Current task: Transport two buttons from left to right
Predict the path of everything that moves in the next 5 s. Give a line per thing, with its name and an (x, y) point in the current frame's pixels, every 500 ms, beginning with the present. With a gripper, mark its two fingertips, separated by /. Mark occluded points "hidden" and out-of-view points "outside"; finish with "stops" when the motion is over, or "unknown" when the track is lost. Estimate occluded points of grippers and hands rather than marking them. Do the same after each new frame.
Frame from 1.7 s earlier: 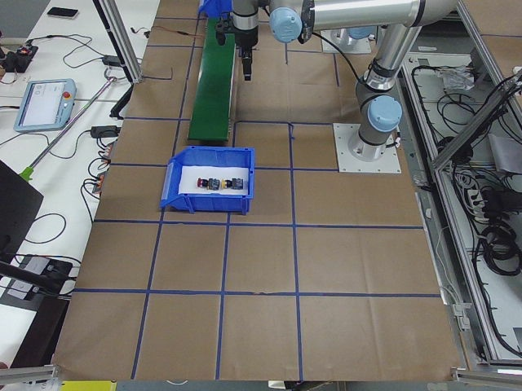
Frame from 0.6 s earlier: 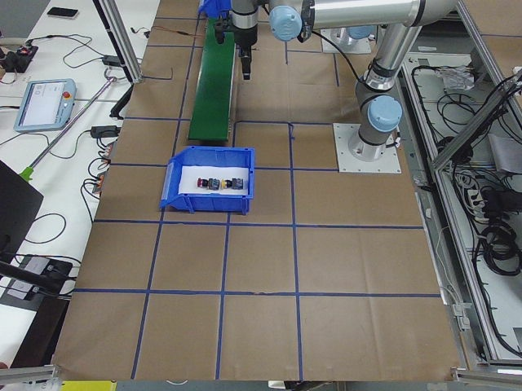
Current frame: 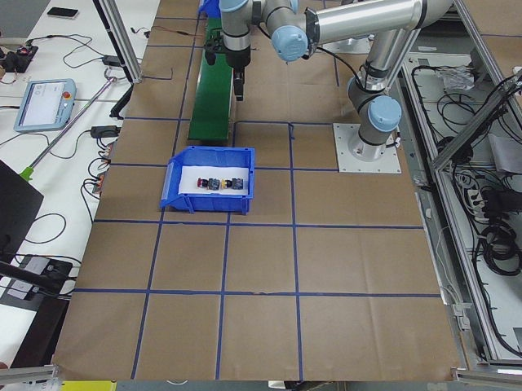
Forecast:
yellow push button: (232, 184) (232, 184) (232, 184) (232, 184) (232, 184) (232, 184) (232, 184) (232, 184) (226, 175) (219, 156) (211, 123)
robot's left gripper: (240, 98)/(241, 80) (229, 140)/(231, 119) (219, 167)/(222, 145) (220, 181)/(223, 159) (225, 186)/(227, 165) (231, 191)/(232, 171) (230, 191)/(232, 176) (231, 188)/(232, 179) (226, 181)/(226, 172) (215, 163)/(217, 154) (204, 130)/(206, 122)

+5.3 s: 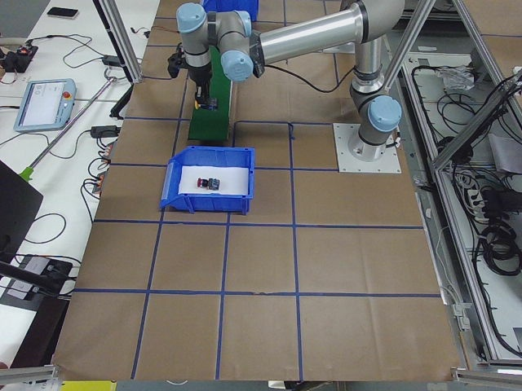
yellow push button: (206, 103) (207, 102) (208, 100) (209, 98) (210, 97) (210, 94) (210, 91) hidden hidden hidden (212, 77)
robot's left gripper: (206, 108)/(207, 101) (206, 103)/(207, 96) (207, 102)/(207, 96) (208, 103)/(210, 90) (207, 91)/(209, 76) (200, 94)/(203, 77) (195, 126)/(199, 106) (196, 157)/(200, 136) (193, 170)/(198, 149) (198, 180)/(202, 159) (206, 190)/(210, 171)

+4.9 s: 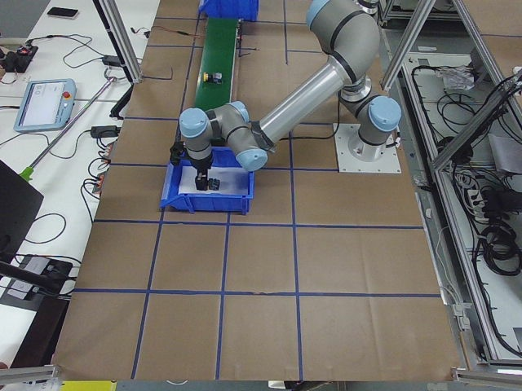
yellow push button: (212, 78) (212, 75) (213, 72) (214, 69) (214, 66) hidden hidden hidden hidden hidden hidden
red push button: (208, 184) (207, 184) (207, 185) (206, 174) (210, 154) (210, 134) (210, 121) (210, 114) (210, 108) (210, 111) (210, 115)
robot's left gripper: (204, 188)/(208, 169) (208, 193)/(211, 173) (207, 190)/(208, 180) (203, 181)/(204, 172) (209, 160)/(210, 150) (211, 145)/(212, 136) (212, 118)/(211, 110) (214, 108)/(213, 100) (212, 114)/(211, 107) (210, 120)/(210, 113) (208, 120)/(206, 106)
robot's right gripper: outside outside outside outside outside outside outside outside outside (241, 6)/outside (233, 17)/(234, 6)

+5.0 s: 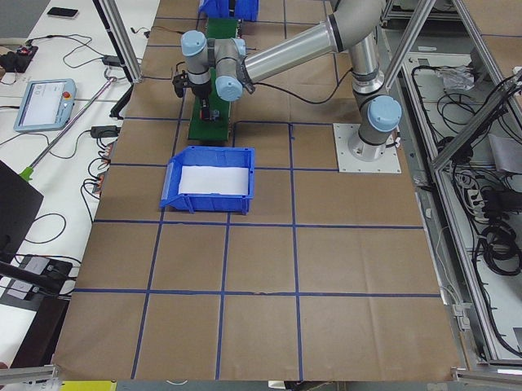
red push button: (210, 115) (210, 111) (211, 107) (211, 103) (212, 100) (212, 96) (213, 92) (214, 89) (214, 85) (214, 82) (215, 78)
robot's left gripper: (208, 120)/(206, 105) (214, 100)/(212, 84) (232, 76)/(231, 60) (240, 70)/(239, 54) stops
robot's right gripper: (232, 17)/(234, 7) (219, 24)/(221, 13) (216, 34)/(219, 24) (218, 39)/(221, 29) (219, 42)/(221, 33) (217, 25)/(218, 21) outside outside outside (242, 3)/outside (243, 3)/outside

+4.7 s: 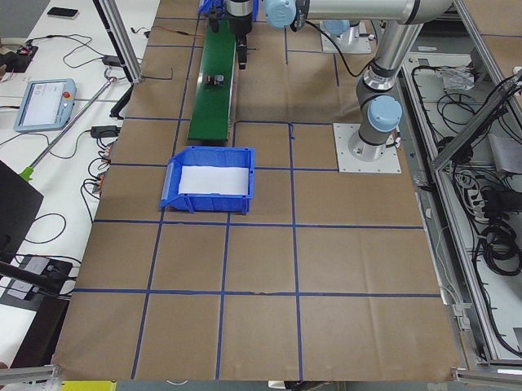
red push button: (214, 80) (215, 77) (215, 73) (216, 70) (216, 66) (216, 63) (217, 60) (217, 56) (218, 53) (218, 50) (218, 47)
robot's right gripper: (243, 3)/outside outside outside outside outside outside (223, 7)/outside (223, 17)/(225, 6) (222, 27)/(224, 17) (222, 32)/(224, 23) (221, 33)/(223, 24)

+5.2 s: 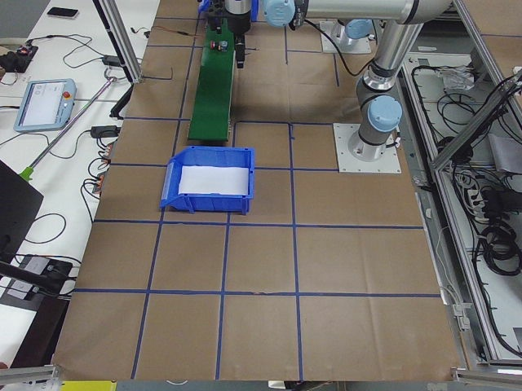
robot's right gripper: (220, 34)/(222, 25) (220, 36)/(222, 27) (221, 41)/(223, 32) (224, 45)/(225, 37) (222, 34)/(223, 29) outside outside outside (227, 3)/outside (225, 4)/outside (222, 1)/outside

